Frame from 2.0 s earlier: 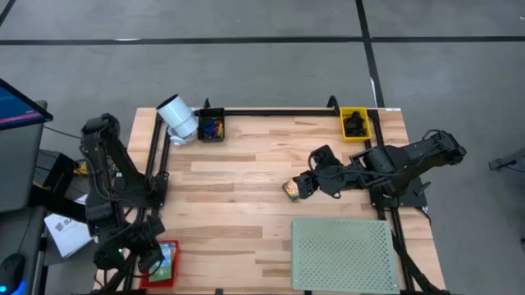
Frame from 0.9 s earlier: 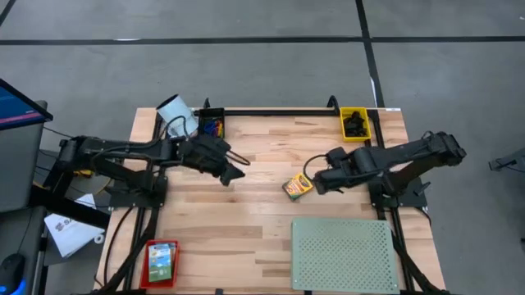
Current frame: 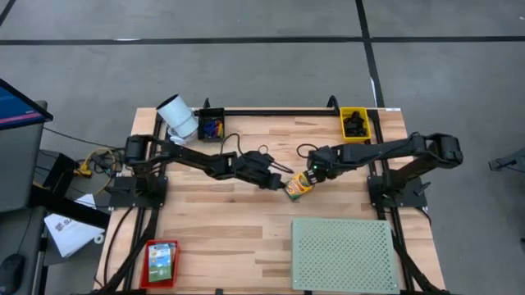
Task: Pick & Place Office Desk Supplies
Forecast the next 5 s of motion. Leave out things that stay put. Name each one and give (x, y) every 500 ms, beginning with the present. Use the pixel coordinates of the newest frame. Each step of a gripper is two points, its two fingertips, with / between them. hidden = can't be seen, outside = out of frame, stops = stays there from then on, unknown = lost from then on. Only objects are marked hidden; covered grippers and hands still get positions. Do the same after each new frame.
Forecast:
yellow and green crayon box: (299, 186) (281, 190) stops
robot's left gripper: (286, 186)/(286, 186) (262, 186)/(262, 186) (261, 188)/(261, 188) (268, 192)/(268, 192) (266, 193)/(266, 193) (262, 195)/(262, 195) (258, 197)/(258, 197) (266, 193)/(266, 193) (266, 192)/(266, 192) (266, 193)/(266, 193) (262, 195)/(262, 195)
robot's right gripper: (319, 176)/(326, 174) (298, 187)/(305, 184) (297, 185)/(304, 182) (299, 184)/(306, 182) (297, 183)/(304, 180) (294, 185)/(301, 182) (284, 187)/(290, 185) (289, 184)/(296, 182) (294, 181)/(301, 179) (297, 183)/(304, 181) (295, 186)/(302, 184)

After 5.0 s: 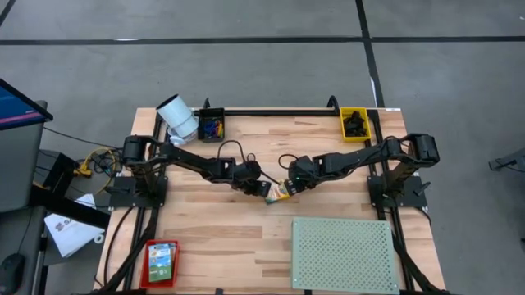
yellow and green crayon box: (278, 192) (275, 194) (273, 197) (273, 197) (264, 199) (266, 197) (270, 195) stops
robot's left gripper: (262, 195)/(262, 195) (259, 199)/(259, 199) (257, 202)/(257, 202) (255, 203)/(255, 203) (252, 206)/(252, 206) (251, 205)/(251, 205) (260, 197)/(260, 197) (263, 196)/(263, 196) (260, 196)/(260, 196) stops
robot's right gripper: (295, 186)/(302, 184) (293, 187)/(300, 184) (293, 187)/(300, 185) (290, 192)/(297, 189) (283, 194)/(289, 191) (280, 185)/(285, 183) (285, 183)/(292, 180) (289, 181)/(296, 178) (288, 187)/(294, 184) (284, 194)/(290, 192) (285, 193)/(289, 191)

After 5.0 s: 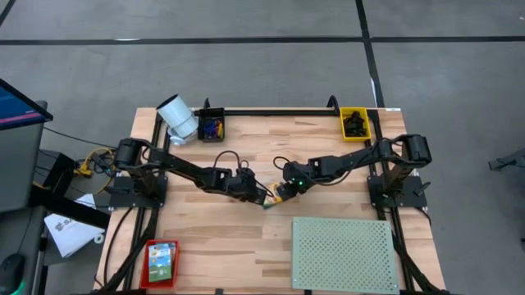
robot's left gripper: (257, 198)/(257, 198) (257, 199)/(257, 199) (254, 200)/(254, 200) (253, 201)/(253, 201) (263, 197)/(263, 197) (268, 193)/(268, 193) (262, 195)/(262, 195) stops
robot's right gripper: (285, 193)/(289, 191) (286, 185)/(290, 183) (288, 188)/(292, 186) (279, 182)/(283, 180) (288, 178)/(293, 176) (295, 183)/(300, 181) (294, 187)/(299, 185) (289, 187)/(296, 184) (286, 191)/(291, 188) (288, 194)/(292, 193) (287, 194)/(290, 194)

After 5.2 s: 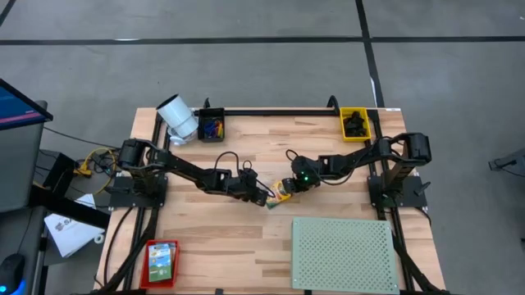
yellow and green crayon box: (277, 193) (276, 185) (273, 201) (270, 207) (273, 206) (274, 204) (271, 202) (264, 203) (264, 202) stops
robot's left gripper: (261, 197)/(261, 197) (260, 190)/(260, 190) (249, 182)/(248, 189) (267, 186)/(264, 194) (267, 195)/(263, 201) (268, 191)/(265, 197) (268, 191)/(265, 197) (268, 192)/(267, 194) stops
robot's right gripper: (288, 194)/(289, 194) (285, 183)/(285, 183) (284, 196)/(284, 196) (280, 203)/(280, 203) (280, 206)/(280, 206) (278, 205)/(278, 205) (275, 200)/(275, 200) (269, 201)/(269, 201) (268, 199)/(268, 199) (267, 197)/(267, 197) (265, 194)/(264, 190)

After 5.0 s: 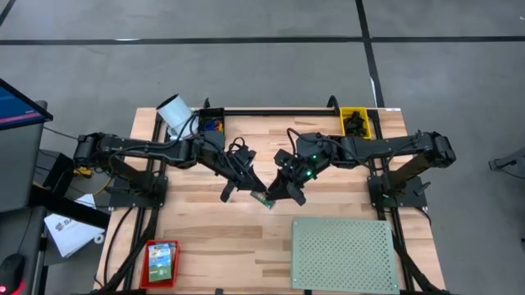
yellow and green crayon box: (263, 198) (263, 198) (262, 206) (253, 215) (226, 229) (198, 241) (175, 248) (169, 258) (168, 263) (156, 256) (128, 257)
robot's left gripper: (266, 192)/(266, 192) (266, 192)/(266, 192) (264, 197)/(264, 197) (261, 205)/(261, 205) (228, 231)/(228, 231) (192, 246)/(192, 246) (181, 243)/(181, 243) (171, 256)/(171, 256) (173, 262)/(173, 262) (160, 248)/(160, 248) (120, 262)/(120, 262)
robot's right gripper: (265, 194)/(264, 190) (266, 196)/(265, 190) (266, 199)/(265, 193) (264, 195)/(263, 189) (263, 187)/(263, 181) (266, 180)/(266, 173) (266, 179)/(266, 172) (266, 179)/(266, 172) (266, 180)/(266, 173) (266, 179)/(266, 172) (264, 174)/(265, 168)

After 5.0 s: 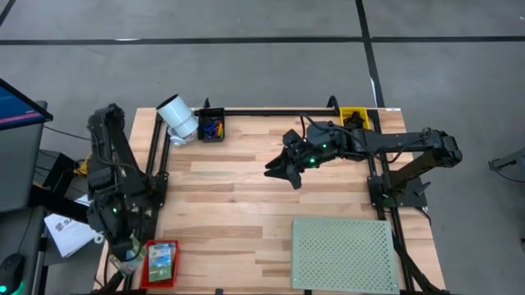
yellow and green crayon box: (128, 257) (146, 266) (151, 267) (155, 266) (154, 261) stops
robot's left gripper: (120, 262)/(120, 262) (145, 272)/(145, 272) (152, 269)/(152, 269) (154, 266)/(156, 270) (160, 259)/(163, 264) (170, 258)/(170, 259) (196, 255)/(196, 256) (240, 182)/(240, 183) (213, 184)/(213, 186) (212, 191)/(211, 192) (208, 188)/(207, 189)

